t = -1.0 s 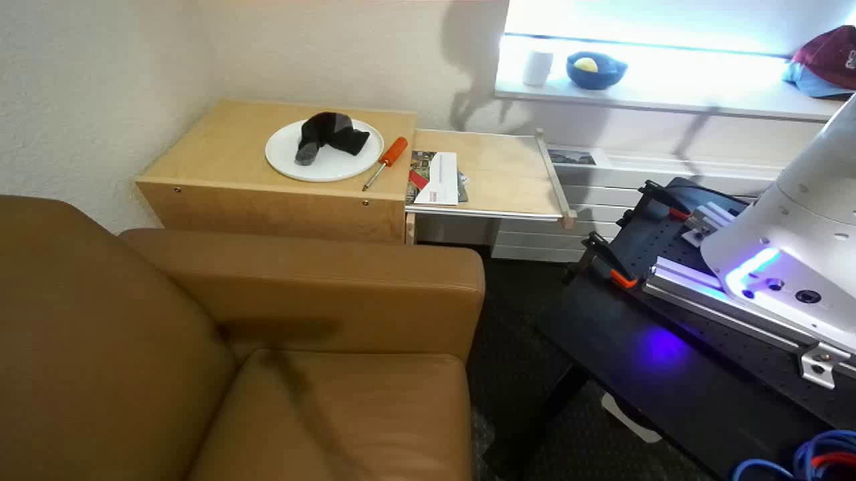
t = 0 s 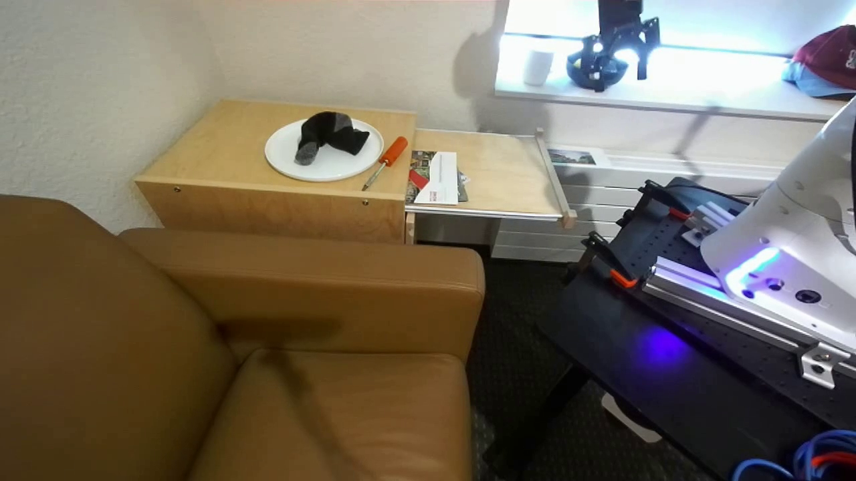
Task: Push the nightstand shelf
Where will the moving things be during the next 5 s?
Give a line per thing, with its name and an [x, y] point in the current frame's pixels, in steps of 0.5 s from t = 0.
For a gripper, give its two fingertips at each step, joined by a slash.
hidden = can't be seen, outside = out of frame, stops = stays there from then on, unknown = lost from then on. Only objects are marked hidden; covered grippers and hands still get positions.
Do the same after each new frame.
wooden nightstand drawer: [484, 175] [484, 175] [484, 175] [484, 175] [481, 175] [467, 175] [428, 172] [392, 170] [369, 169] [353, 168] [345, 167]
stack of papers: [436, 178] [436, 178] [436, 178] [436, 178] [432, 178] [419, 177] [387, 175] hidden hidden hidden hidden
black robot gripper: [598, 88]/[642, 77] [587, 107]/[629, 99] [576, 126]/[616, 121] [565, 144]/[602, 143] [550, 162]/[585, 166] [538, 164]/[572, 168] [505, 171]/[538, 170] [472, 180]/[503, 174] [457, 174]/[491, 167] [460, 157]/[494, 158] [464, 144]/[498, 151]

